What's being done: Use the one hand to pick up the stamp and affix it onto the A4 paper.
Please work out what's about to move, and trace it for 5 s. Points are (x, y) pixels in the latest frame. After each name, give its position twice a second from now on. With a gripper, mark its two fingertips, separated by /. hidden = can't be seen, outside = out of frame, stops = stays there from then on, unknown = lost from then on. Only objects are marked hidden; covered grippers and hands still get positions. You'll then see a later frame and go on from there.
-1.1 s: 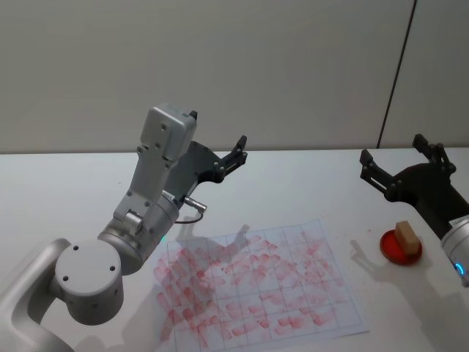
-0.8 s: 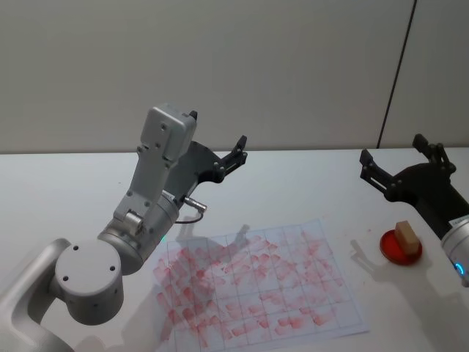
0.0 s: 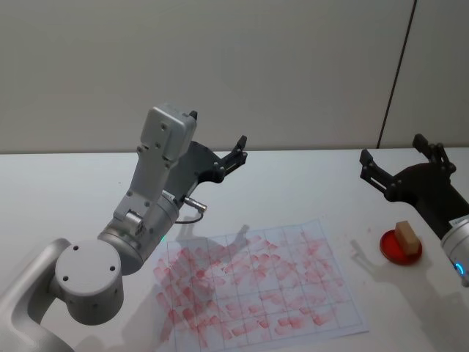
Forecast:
wooden block stamp: (407, 238) (407, 238) (407, 238) (407, 238) (407, 238) (406, 238) (398, 237) (363, 226) (331, 226) (315, 236) (315, 230)
right gripper: (365, 153)/(418, 137) (372, 157)/(425, 143) (388, 183)/(440, 175) (387, 215)/(438, 208) (389, 232)/(431, 226) (400, 238)/(423, 235) (394, 239)/(410, 236) (361, 229)/(376, 225) (328, 230)/(344, 225) (311, 238)/(326, 233) (312, 232)/(326, 228)

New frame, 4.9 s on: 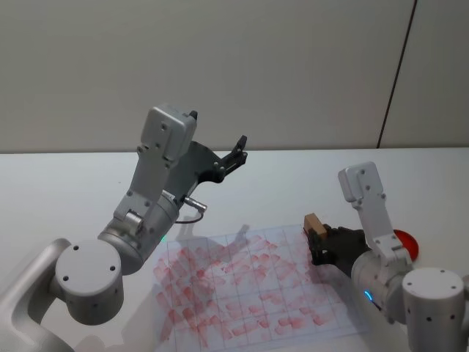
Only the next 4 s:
wooden block stamp: (315, 230) (316, 231) (316, 232) (317, 217) (331, 194) (358, 188) (372, 205) (386, 221) (400, 237)
right gripper: (311, 232)/(326, 227) (312, 234)/(327, 229) (312, 235)/(327, 231) (314, 221)/(329, 217) (327, 199)/(343, 196) (355, 194)/(372, 191) (364, 206)/(389, 203) (374, 219)/(407, 216) (384, 231)/(424, 228)

